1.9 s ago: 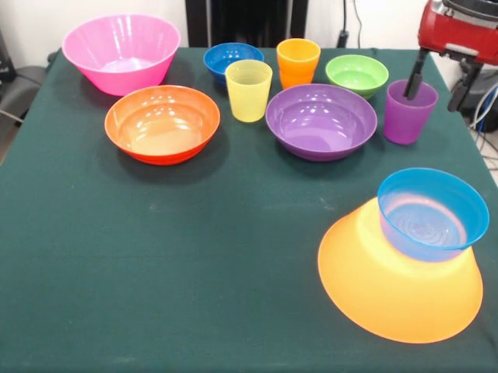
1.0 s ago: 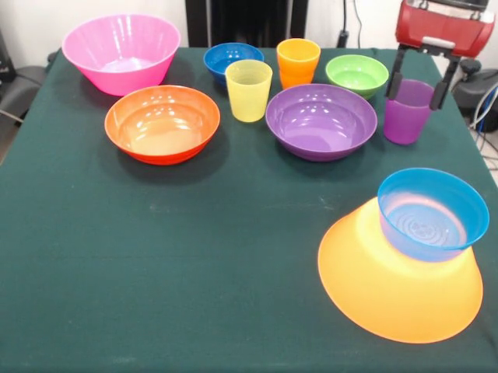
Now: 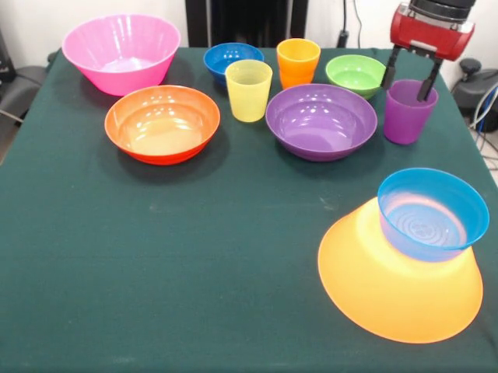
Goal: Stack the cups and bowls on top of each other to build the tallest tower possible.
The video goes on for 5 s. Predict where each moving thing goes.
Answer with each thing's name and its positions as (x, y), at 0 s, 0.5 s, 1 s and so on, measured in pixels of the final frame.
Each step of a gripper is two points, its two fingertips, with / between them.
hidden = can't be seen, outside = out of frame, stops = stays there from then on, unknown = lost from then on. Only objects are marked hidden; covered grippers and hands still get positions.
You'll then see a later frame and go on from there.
purple cup: (409, 111) (409, 111) (409, 111) (405, 106) (401, 102) (398, 101) (402, 105) (406, 111) (420, 115) stops
red robot gripper: (384, 89)/(421, 100) (405, 84)/(442, 96) (414, 86)/(450, 98) (405, 87)/(437, 101) (397, 89)/(428, 105) (399, 92)/(431, 109) (408, 97)/(442, 114) (409, 106)/(444, 123) (395, 110)/(430, 127) (391, 111)/(425, 128) (395, 110)/(429, 126)

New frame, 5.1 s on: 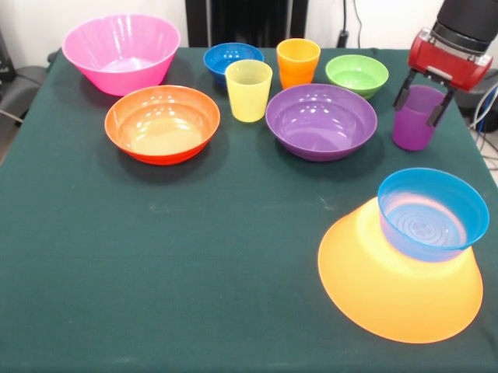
purple cup: (419, 117) (427, 114) (437, 110) stops
red robot gripper: (396, 110)/(430, 126) (410, 106)/(445, 121) (418, 101)/(453, 117) (414, 103)/(450, 119) (413, 106)/(450, 122) (416, 105)/(454, 121) (424, 102)/(462, 118) (438, 97)/(476, 113) (438, 89)/(477, 104) (427, 84)/(461, 99) (427, 84)/(457, 100)

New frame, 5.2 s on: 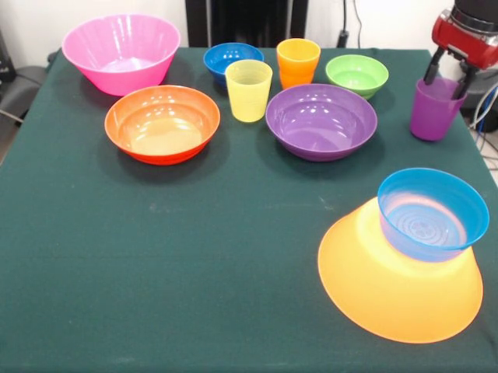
red robot gripper: (427, 84)/(455, 100) (433, 83)/(462, 98) (432, 83)/(461, 98) (419, 83)/(448, 100) (411, 86)/(441, 104) (408, 89)/(438, 107) (414, 91)/(445, 108) (435, 87)/(464, 104) (456, 86)/(483, 106) (437, 91)/(460, 112) (414, 92)/(434, 113)

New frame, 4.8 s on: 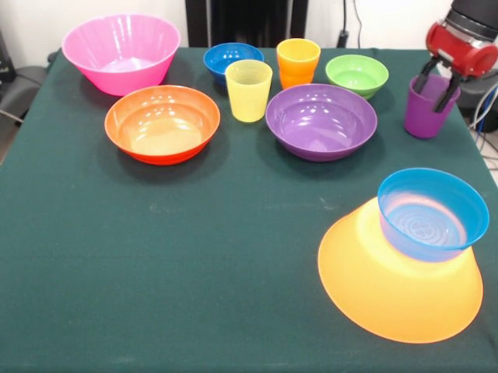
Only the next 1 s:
purple cup: (430, 106) (427, 104) (417, 100)

